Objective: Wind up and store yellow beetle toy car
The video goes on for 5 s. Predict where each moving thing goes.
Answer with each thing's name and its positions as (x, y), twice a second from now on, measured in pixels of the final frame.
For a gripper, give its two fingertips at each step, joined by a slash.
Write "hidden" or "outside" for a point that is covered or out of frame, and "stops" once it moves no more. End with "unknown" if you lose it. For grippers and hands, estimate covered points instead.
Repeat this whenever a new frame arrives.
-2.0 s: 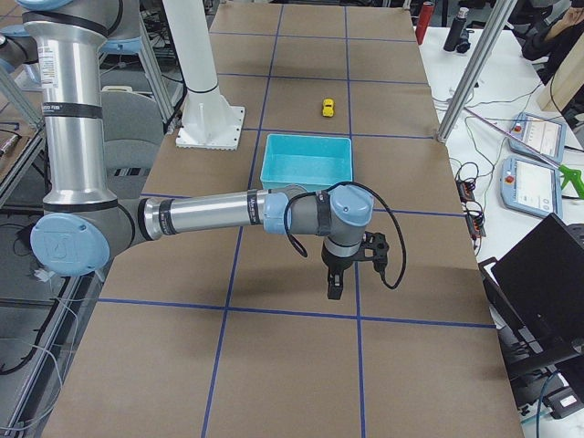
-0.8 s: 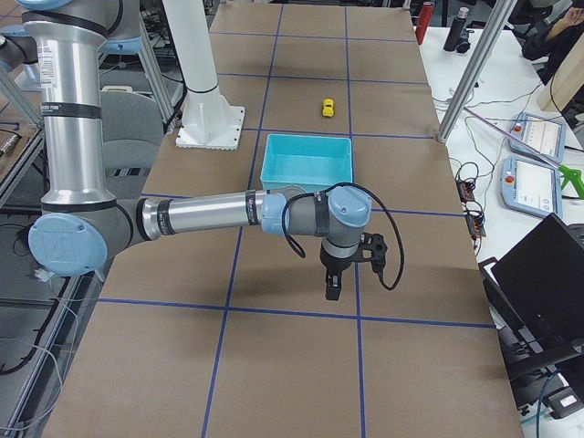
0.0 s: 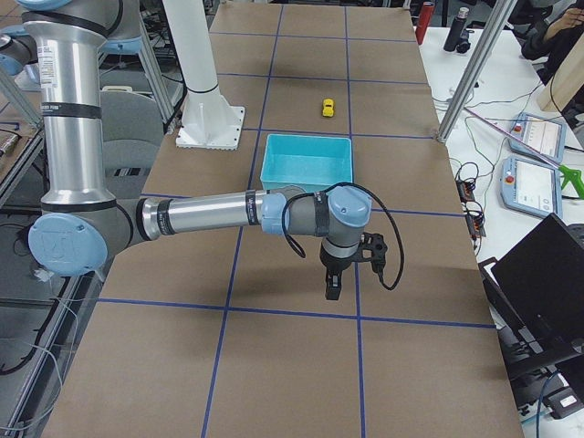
robot's left gripper: outside/(330, 3) (343, 17)/(335, 25) (347, 42)/(333, 51) (341, 70)/(323, 77) (340, 83)/(322, 84) (342, 98)/(323, 97) (339, 107)/(320, 105) (338, 110)/(319, 109) (339, 110)/(320, 110) (336, 112)/(323, 111) (339, 108)/(328, 108)
robot's right gripper: (330, 265)/(329, 296) (330, 265)/(329, 296) (330, 265)/(329, 296) (330, 266)/(329, 297) (329, 267)/(328, 298) (328, 268)/(327, 299) (326, 270)/(324, 301) (322, 272)/(320, 303) stops

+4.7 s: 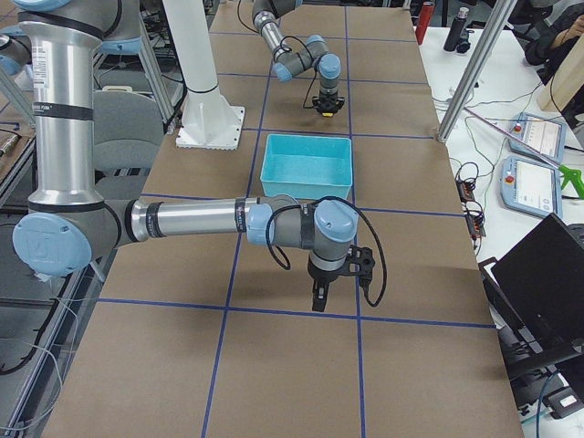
yellow beetle toy car: (328, 108) (336, 96) (344, 84) (340, 77) (337, 71) (335, 71) stops
robot's left gripper: (335, 112)/(325, 112) (342, 103)/(332, 104) (351, 88)/(341, 89) (347, 77)/(337, 76) (344, 76)/(334, 76) (343, 76)/(333, 76) (342, 77)/(333, 77) stops

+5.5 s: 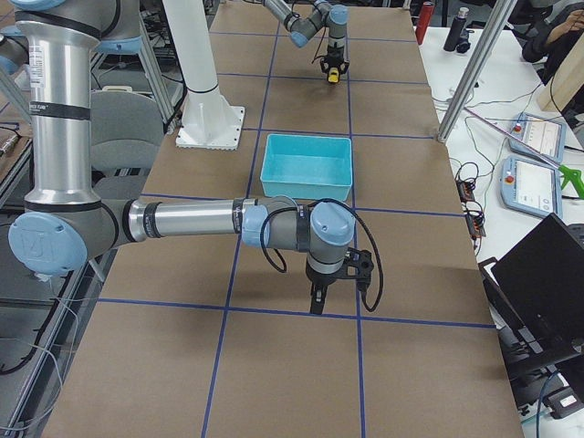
yellow beetle toy car: (333, 75) (332, 73) (332, 72) (331, 70) (331, 68) (330, 66) (329, 66) (329, 65) (328, 63) (328, 62) (324, 74)
robot's left gripper: (340, 80)/(331, 79) (338, 79)/(329, 78) (338, 77)/(329, 76) (338, 74)/(329, 74) (338, 72)/(329, 72) (337, 71)/(328, 71) (337, 70)/(328, 70) (335, 68)/(326, 68) stops

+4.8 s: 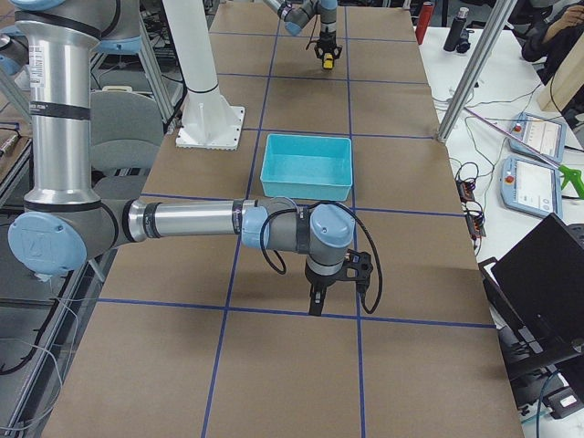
yellow beetle toy car: (328, 61) (319, 92) (311, 122) (307, 139) stops
robot's left gripper: (335, 66)/(326, 65) (339, 63)/(323, 63) (341, 61)/(324, 61) (346, 48)/(330, 49) (349, 32)/(337, 37) (345, 21)/(339, 28) (337, 3)/(336, 9) outside outside stops
robot's right gripper: (318, 278)/(314, 310) (318, 278)/(314, 310) (319, 278)/(314, 310) (319, 278)/(314, 310) (319, 278)/(314, 310) (319, 277)/(315, 309) (323, 269)/(319, 301) (341, 232)/(340, 262) (343, 164)/(354, 186) (325, 113)/(344, 126) (305, 108)/(327, 112)

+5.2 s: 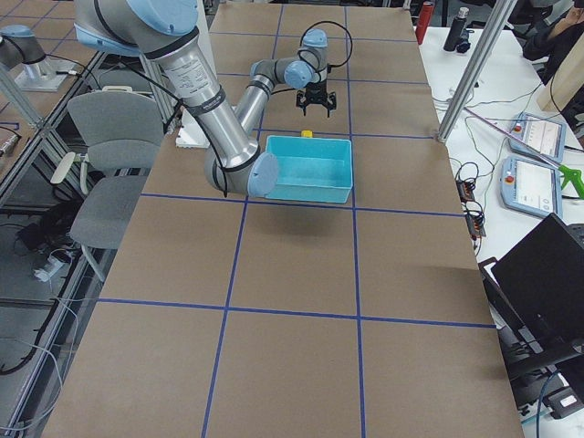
yellow beetle toy car: (307, 139) (307, 139) (307, 139) (307, 139) (307, 136) (307, 128) (307, 124) (307, 130) (309, 149) (309, 164) (307, 169)
robot's right gripper: (306, 116)/(328, 117) (299, 128)/(319, 129) (293, 133)/(314, 134) (296, 135)/(316, 136) (296, 138)/(315, 139) (300, 133)/(310, 134) (310, 110)/(321, 111) (304, 119)/(316, 119) (305, 152)/(317, 152) (302, 166)/(313, 166) (298, 168)/(309, 169)

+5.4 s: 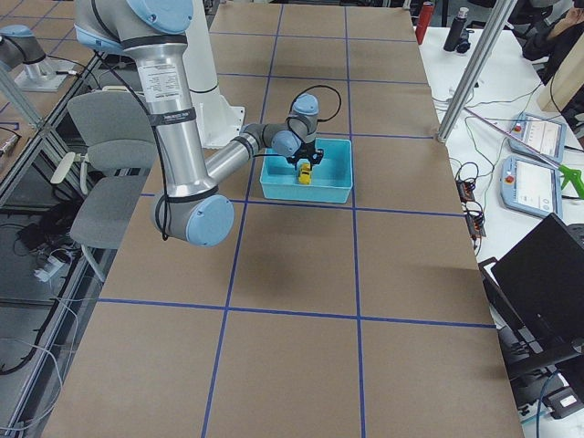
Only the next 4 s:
robot's right gripper: (298, 169)/(310, 169) (304, 150)/(327, 152) (345, 158)/(363, 175) (341, 249)/(342, 280) (333, 273)/(329, 305) (343, 259)/(339, 291) (334, 259)/(336, 290) (328, 269)/(329, 301) (329, 272)/(329, 304)

